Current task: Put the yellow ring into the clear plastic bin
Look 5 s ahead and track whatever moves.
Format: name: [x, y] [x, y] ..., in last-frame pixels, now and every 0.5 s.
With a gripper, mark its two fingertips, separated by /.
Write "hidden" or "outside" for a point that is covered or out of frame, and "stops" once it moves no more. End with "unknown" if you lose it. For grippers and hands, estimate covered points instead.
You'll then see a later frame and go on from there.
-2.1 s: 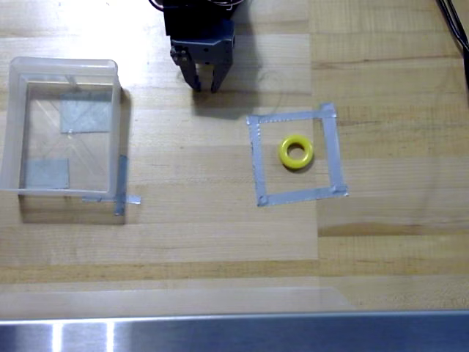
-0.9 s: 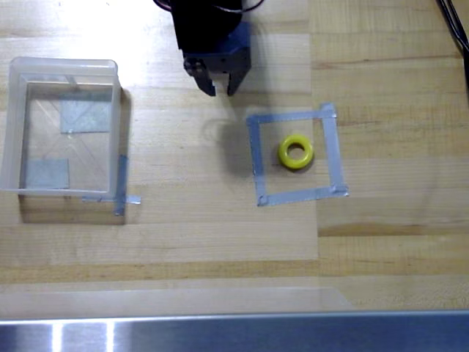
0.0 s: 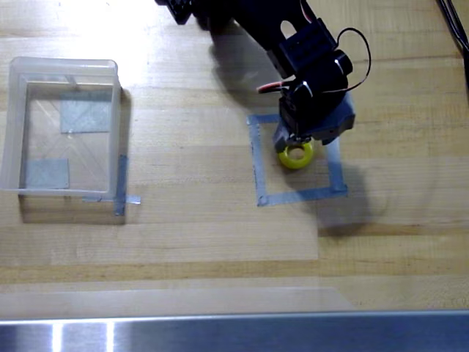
yellow ring: [295, 152] [295, 152] [296, 151] [296, 151] [297, 149] [296, 146] [296, 143] [295, 141] stops
gripper: [318, 142]/[288, 147] [293, 152]/[254, 154] [286, 142]/[248, 143] [291, 146]/[253, 148] [292, 151]/[254, 153] [290, 152]/[267, 153] [287, 148]/[282, 148] [280, 145]/[274, 145] [248, 148]/[242, 148] [281, 144]/[274, 144] [290, 147]/[257, 150]

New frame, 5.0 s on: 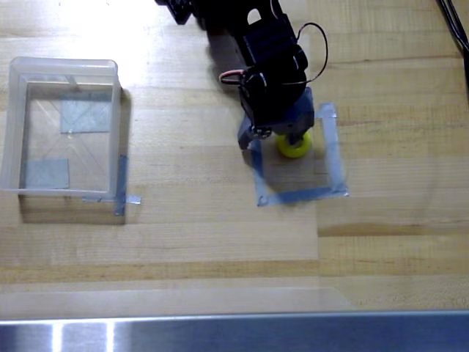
yellow ring: [293, 141] [290, 138] [284, 140] [279, 135] [186, 133] [105, 131] [80, 130] [62, 134] [52, 139] stops
gripper: [290, 147]/[257, 150] [291, 140]/[258, 144] [288, 140]/[284, 141] [287, 136]/[282, 136] [215, 153]/[210, 153] [93, 130]/[89, 127] [71, 136]/[68, 133] [57, 138]/[54, 135] [44, 148]/[31, 134] [39, 148]/[21, 131] [190, 122]/[189, 122]

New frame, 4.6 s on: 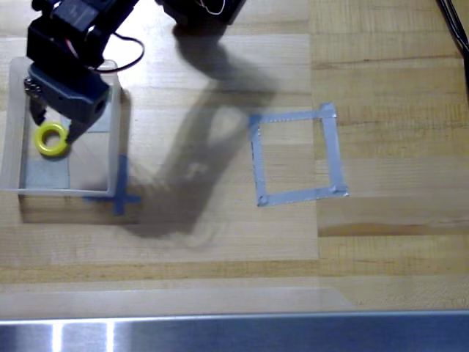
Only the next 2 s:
gripper: [59, 148]/[41, 135] [206, 114]/[206, 114] [221, 88]/[221, 88] [221, 98]/[221, 98] [220, 97]/[220, 97]

